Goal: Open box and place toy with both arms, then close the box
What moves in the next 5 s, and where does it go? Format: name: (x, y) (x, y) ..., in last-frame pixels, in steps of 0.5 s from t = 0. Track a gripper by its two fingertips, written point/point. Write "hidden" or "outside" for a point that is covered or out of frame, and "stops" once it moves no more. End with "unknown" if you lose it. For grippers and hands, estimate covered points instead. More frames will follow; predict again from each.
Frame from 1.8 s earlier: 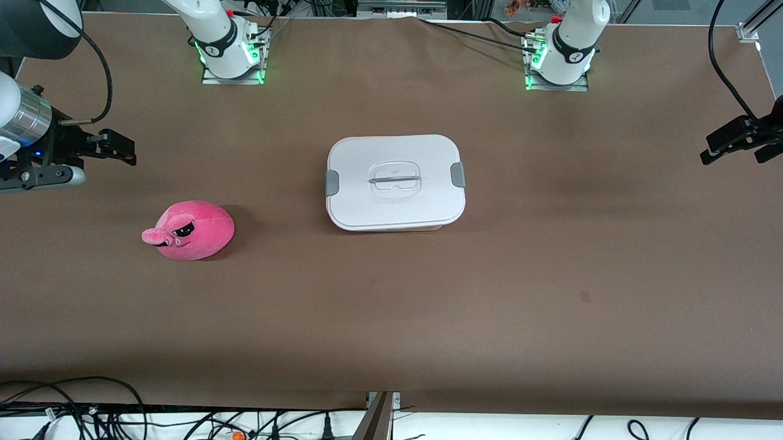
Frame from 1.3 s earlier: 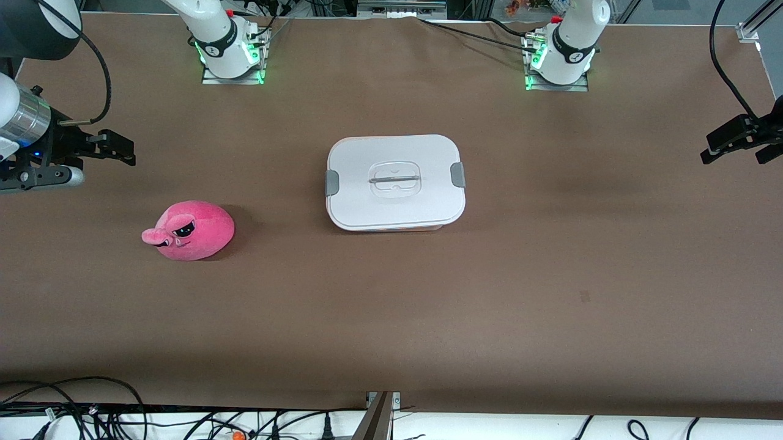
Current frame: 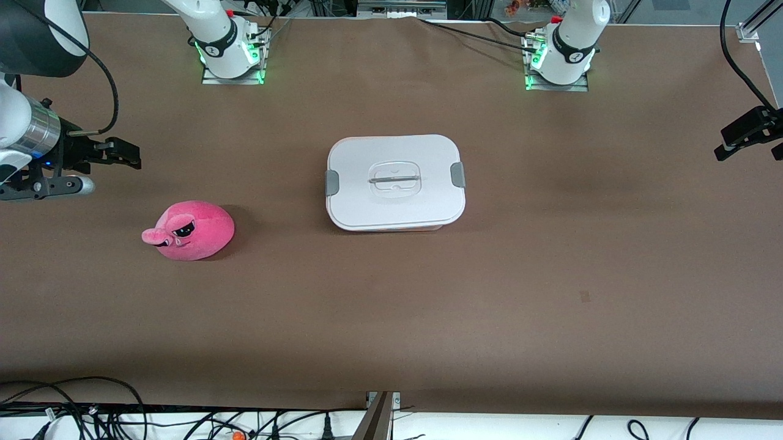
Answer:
robot's left gripper: (719, 156)/(773, 154) (707, 153)/(759, 152) (667, 148)/(719, 152) (564, 132)/(610, 149) (472, 136)/(506, 161) (407, 130)/(431, 158) (389, 151)/(411, 178) (383, 153)/(401, 179) (387, 163)/(400, 181) (392, 173)/(394, 176) (400, 167)/(401, 169)
robot's right gripper: (90, 169)/(137, 165) (91, 169)/(138, 164) (94, 170)/(140, 165) (97, 172)/(142, 167) (106, 178)/(149, 173) (106, 196)/(144, 181) (123, 216)/(156, 198) (145, 223)/(177, 207) (162, 233)/(193, 219) (181, 237)/(191, 232) (188, 237)/(191, 235)

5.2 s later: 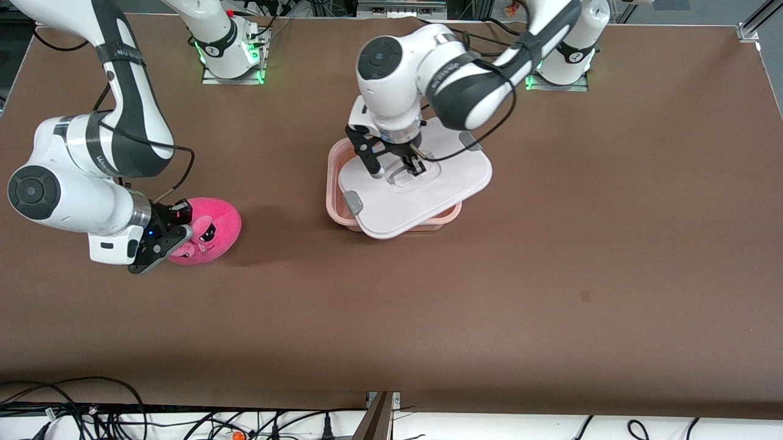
pink plush toy: (204, 231) (240, 209) (287, 193) (330, 181) (362, 187) (403, 189) (400, 191) (400, 191) hidden (400, 191) (400, 191)
white box lid with grey clips: (415, 178) (478, 211) (533, 222) (580, 230) (611, 232) (618, 231) (584, 224) (496, 204) (426, 183) (402, 165) (401, 170)
robot's left gripper: (411, 168)/(413, 170) (477, 200)/(478, 203) (546, 219)/(548, 221) (589, 226)/(589, 229) (624, 227)/(624, 230) (629, 226)/(630, 229) (607, 222)/(607, 226) (493, 199)/(493, 202) (423, 175)/(423, 177) (404, 158)/(404, 160) (402, 163)/(402, 166)
robot's right gripper: (185, 230)/(188, 227) (226, 206)/(229, 202) (298, 175)/(299, 172) (337, 167)/(338, 163) (368, 178)/(378, 165) (360, 119)/(396, 101) (271, 158)/(317, 150) (186, 185)/(235, 185) (119, 180)/(167, 177) (80, 167)/(128, 165) (70, 150)/(120, 149)

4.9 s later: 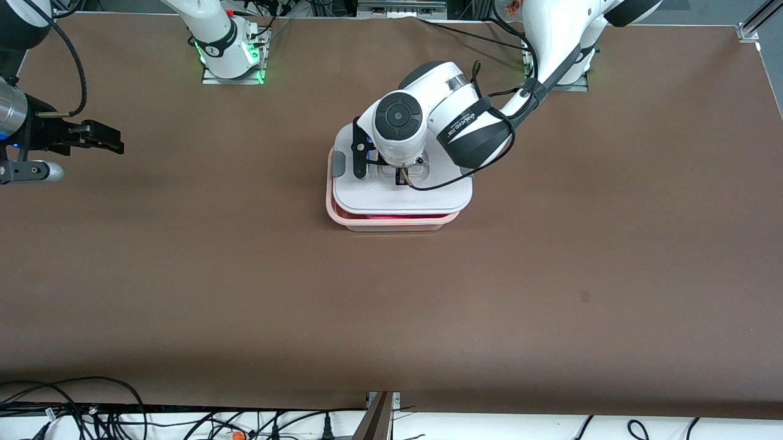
robot's left gripper: (403, 162)/(403, 165) (398, 169)/(398, 172) (394, 173)/(394, 175) (394, 175)/(395, 178) (394, 175)/(394, 178) (391, 173)/(391, 175) (393, 171)/(393, 181) (407, 153)/(412, 189) (480, 169)/(499, 208) (563, 131)/(602, 161) (638, 125)/(688, 144)
robot's right gripper: (71, 150)/(120, 149) (59, 140)/(111, 139) stops

